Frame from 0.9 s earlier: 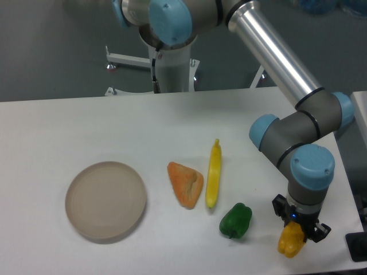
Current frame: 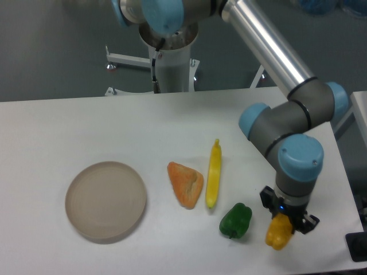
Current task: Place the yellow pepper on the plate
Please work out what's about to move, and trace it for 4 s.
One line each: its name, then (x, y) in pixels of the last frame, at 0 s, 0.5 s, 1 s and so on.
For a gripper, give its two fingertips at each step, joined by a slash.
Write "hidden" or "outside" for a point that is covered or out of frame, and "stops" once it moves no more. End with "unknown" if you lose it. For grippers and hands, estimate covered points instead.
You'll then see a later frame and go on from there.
yellow pepper: (280, 231) (231, 200) (178, 187) (130, 189) (111, 191) (106, 191) stops
robot gripper: (273, 220)/(293, 230) (224, 189)/(245, 198) (170, 178)/(191, 184) (120, 183)/(142, 187) (100, 188)/(122, 189) (95, 190)/(118, 191) (92, 189)/(119, 191) (101, 183)/(135, 189) (143, 178)/(177, 189)

